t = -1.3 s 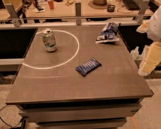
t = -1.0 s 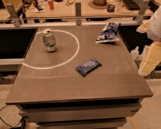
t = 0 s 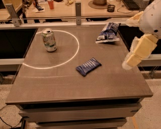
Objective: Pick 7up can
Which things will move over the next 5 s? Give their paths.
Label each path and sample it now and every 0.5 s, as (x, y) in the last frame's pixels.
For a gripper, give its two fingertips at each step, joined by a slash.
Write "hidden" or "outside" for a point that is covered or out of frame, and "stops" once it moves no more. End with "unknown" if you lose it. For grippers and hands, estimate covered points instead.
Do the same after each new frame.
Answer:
robot gripper: (125, 66)/(127, 23) (107, 65)/(115, 27) (89, 63)/(102, 31) (72, 60)/(91, 33) (68, 58)/(88, 33) (65, 57)/(86, 32) (61, 57)/(83, 34) (57, 56)/(78, 35) (53, 54)/(73, 35) (48, 53)/(66, 34) (43, 52)/(60, 33)

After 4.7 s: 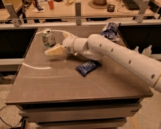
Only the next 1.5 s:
robot gripper: (46, 53)/(64, 34) (42, 52)/(59, 33) (41, 48)/(54, 34) (40, 45)/(51, 35)

